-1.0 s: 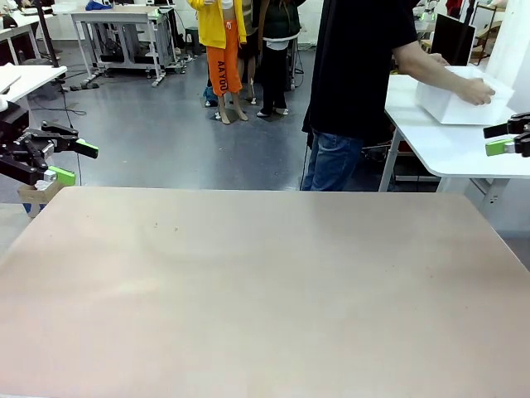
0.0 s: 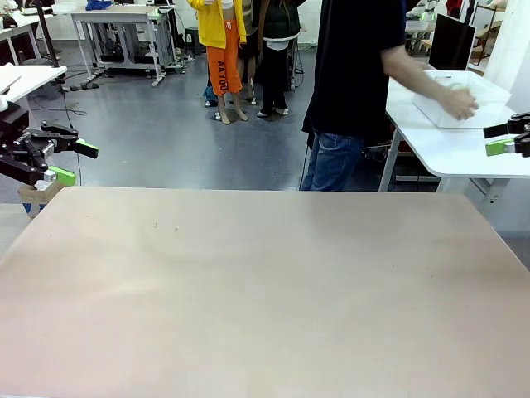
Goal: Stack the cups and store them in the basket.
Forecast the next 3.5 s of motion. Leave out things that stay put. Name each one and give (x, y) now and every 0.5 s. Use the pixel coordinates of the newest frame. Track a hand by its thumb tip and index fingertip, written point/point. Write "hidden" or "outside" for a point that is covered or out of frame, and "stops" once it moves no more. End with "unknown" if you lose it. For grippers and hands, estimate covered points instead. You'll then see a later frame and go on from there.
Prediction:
hand on the right: (472, 95)/(478, 107) (373, 145)/(370, 155) (350, 145)/(347, 154) (352, 143)/(349, 151) (347, 139)/(343, 149) (351, 140)/(348, 150) (355, 141)/(352, 151) (358, 142)/(355, 151)

